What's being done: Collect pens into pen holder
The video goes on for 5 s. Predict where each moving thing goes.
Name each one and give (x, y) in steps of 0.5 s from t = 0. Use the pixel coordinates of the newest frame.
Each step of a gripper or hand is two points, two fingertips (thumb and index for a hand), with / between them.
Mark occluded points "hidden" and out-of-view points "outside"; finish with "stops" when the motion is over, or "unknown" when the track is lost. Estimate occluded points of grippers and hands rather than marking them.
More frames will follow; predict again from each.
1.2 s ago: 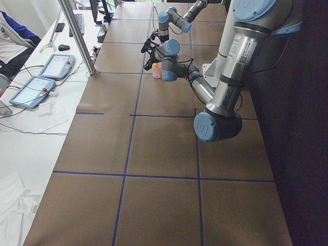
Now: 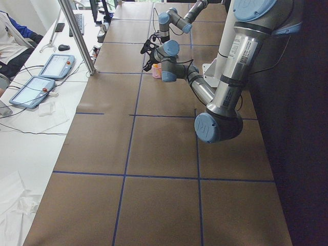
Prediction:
person's hand: outside (29, 48)/(26, 52) outside outside outside (23, 12)/(23, 9) (21, 12)/(20, 9) (21, 11)/(20, 8) (25, 11)/(25, 9) (28, 12)/(31, 9) (31, 15)/(34, 13)
robot's left gripper: (144, 68)/(150, 57) (144, 68)/(150, 57) (146, 74)/(151, 63) (144, 82)/(149, 72) (143, 88)/(148, 78) (143, 91)/(148, 81) (142, 93)/(148, 83) (142, 93)/(148, 83) (142, 93)/(148, 83) (141, 94)/(146, 84) (135, 101)/(141, 90)
robot's right gripper: (166, 56)/(167, 53) (165, 53)/(166, 52) (160, 44)/(160, 43) (151, 36)/(151, 35) (151, 38)/(151, 38) (151, 47)/(151, 45) (149, 56)/(148, 54) (151, 58)/(151, 57) (155, 60)/(152, 56) (156, 59)/(152, 54) (149, 55)/(146, 50)

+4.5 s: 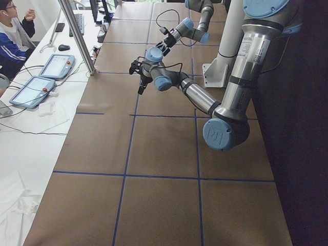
person's hand: (29, 12)/(31, 9) (31, 16)/(34, 13) (33, 19)/(37, 18) (32, 20)/(36, 18) (31, 19)/(35, 18) (32, 19)/(36, 18) (32, 19)/(37, 19) (32, 19)/(37, 19) (34, 23)/(39, 23) (38, 29)/(41, 29) (41, 35)/(44, 35)
robot's left gripper: (140, 94)/(146, 84) (135, 102)/(141, 91) (130, 110)/(137, 99) (124, 136)/(130, 121) (122, 167)/(127, 150) (127, 190)/(131, 171) (131, 190)/(135, 170) (148, 185)/(150, 166) stops
robot's right gripper: (156, 59)/(152, 54) (148, 54)/(146, 49) (141, 36)/(141, 31) (144, 22)/(144, 16) (152, 12)/(151, 6) (154, 9)/(154, 4) (158, 5)/(159, 1) (162, 2)/outside outside stops

